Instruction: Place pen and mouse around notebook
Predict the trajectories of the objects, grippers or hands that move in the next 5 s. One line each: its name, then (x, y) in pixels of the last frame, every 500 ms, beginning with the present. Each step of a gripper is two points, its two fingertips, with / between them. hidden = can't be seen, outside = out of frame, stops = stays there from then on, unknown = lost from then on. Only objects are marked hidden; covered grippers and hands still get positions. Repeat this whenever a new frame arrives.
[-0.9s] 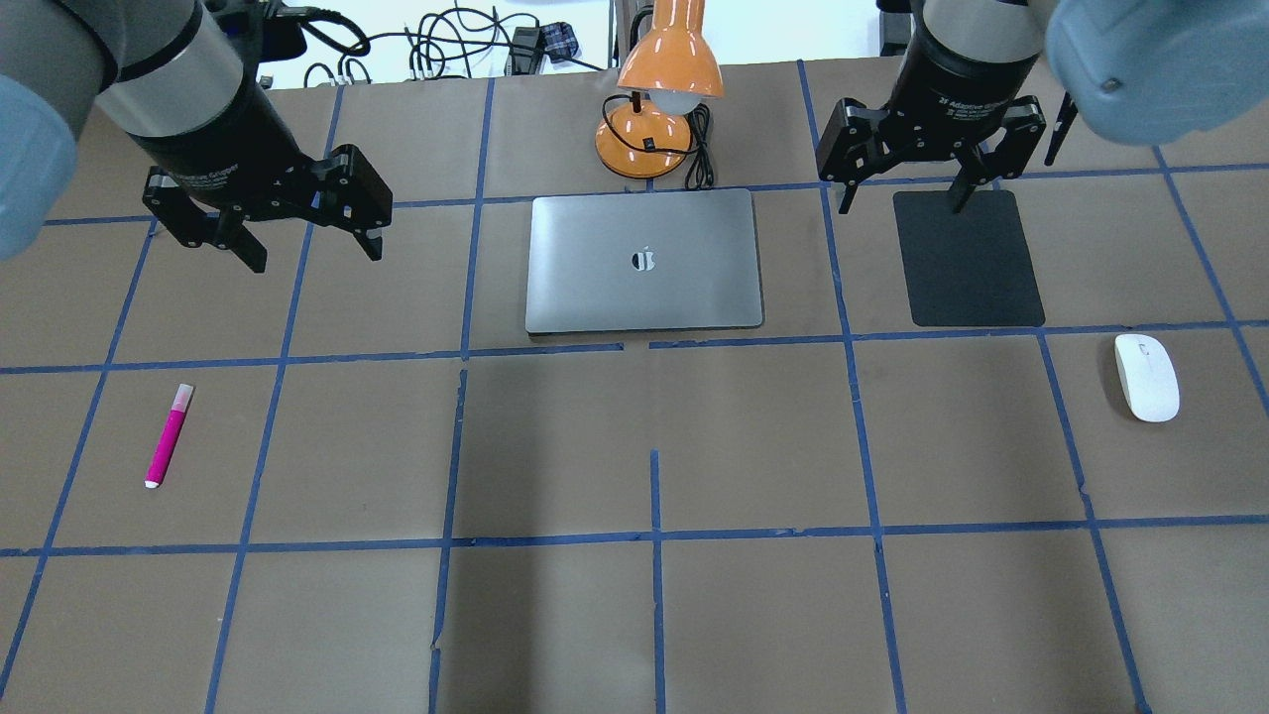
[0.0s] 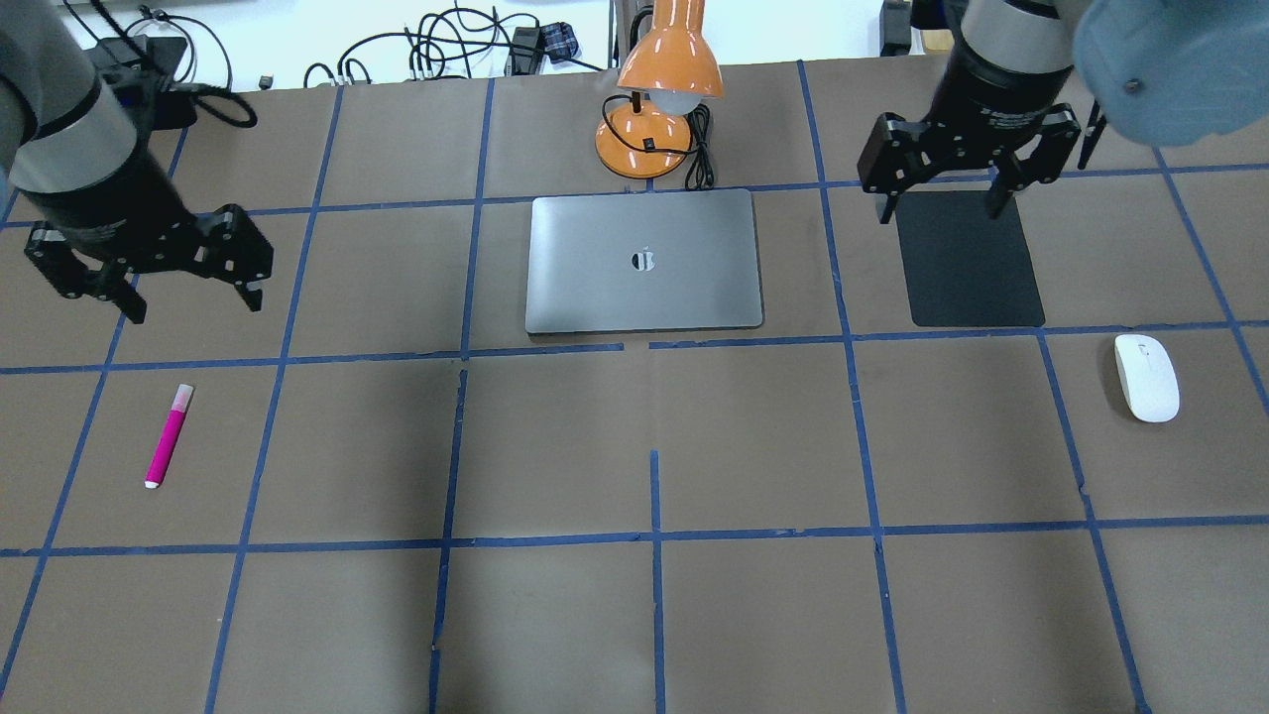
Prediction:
pink pen: (169, 436) (169, 436) (169, 436) (169, 436) (175, 434) (181, 427) (194, 411) (349, 371) (490, 367) (585, 393) (646, 413)
white computer mouse: (1146, 377) (1146, 377) (1146, 377) (1146, 377) (1149, 378) (1154, 363) (1104, 297) (997, 249) (969, 244) stops
robot's left gripper: (128, 329)/(231, 319) (110, 387)/(191, 385) (128, 410)/(196, 412) (149, 429)/(212, 430) (181, 430)/(210, 430) (184, 421)/(201, 420) (214, 399)/(231, 392) (347, 370)/(361, 357) (501, 375)/(509, 359) (596, 422)/(599, 405) (636, 422)/(638, 405)
robot's right gripper: (920, 222)/(1019, 218) (1071, 282)/(1153, 272) (1112, 330)/(1185, 319) (1118, 372)/(1188, 367) (1113, 381)/(1180, 378) (1123, 362)/(1171, 359) (1036, 273)/(1087, 270) (951, 247)/(996, 246) (942, 247)/(986, 246) (935, 243)/(1001, 241) (927, 200)/(1000, 197)

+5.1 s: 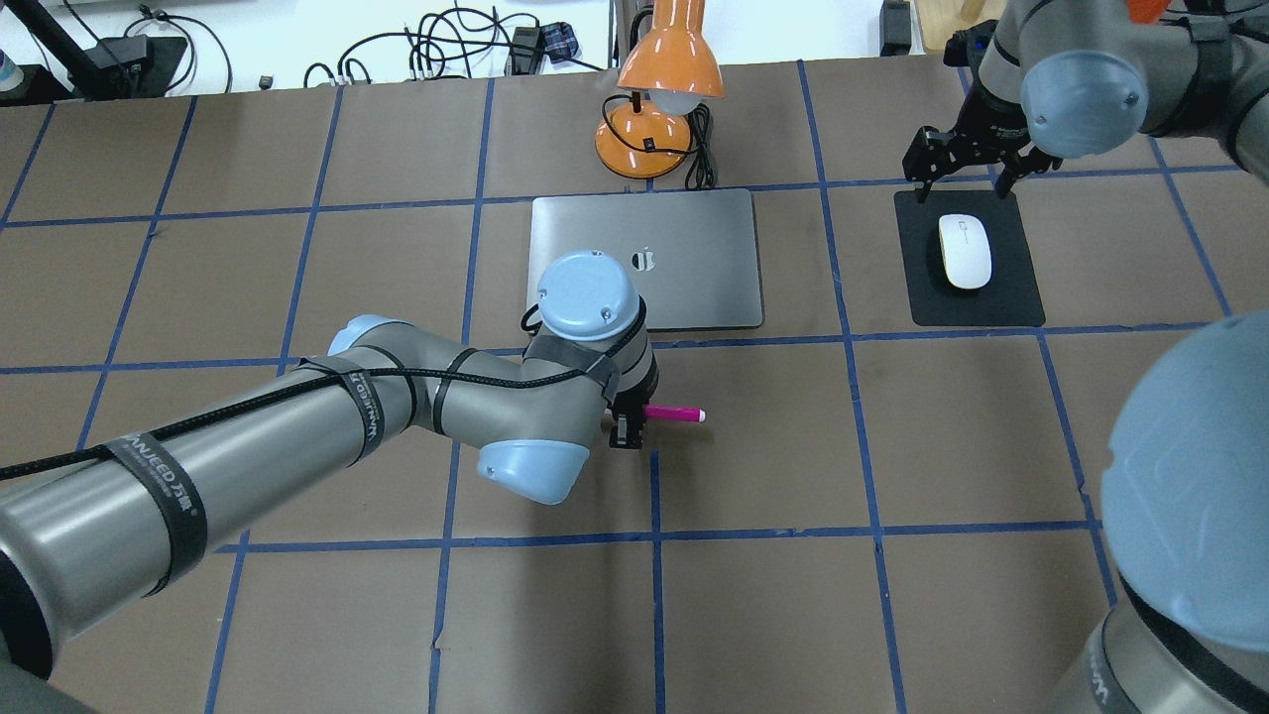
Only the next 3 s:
robot's left gripper: (639, 423)/(640, 406) (638, 436)/(643, 398) (584, 411)/(619, 346) (424, 376)/(502, 325) (295, 295)/(395, 284) (282, 252)/(383, 250) (282, 248)/(383, 246)
robot's right gripper: (921, 196)/(996, 192) (877, 187)/(957, 180) (838, 200)/(932, 190) (854, 210)/(958, 198) (859, 190)/(962, 179) stops

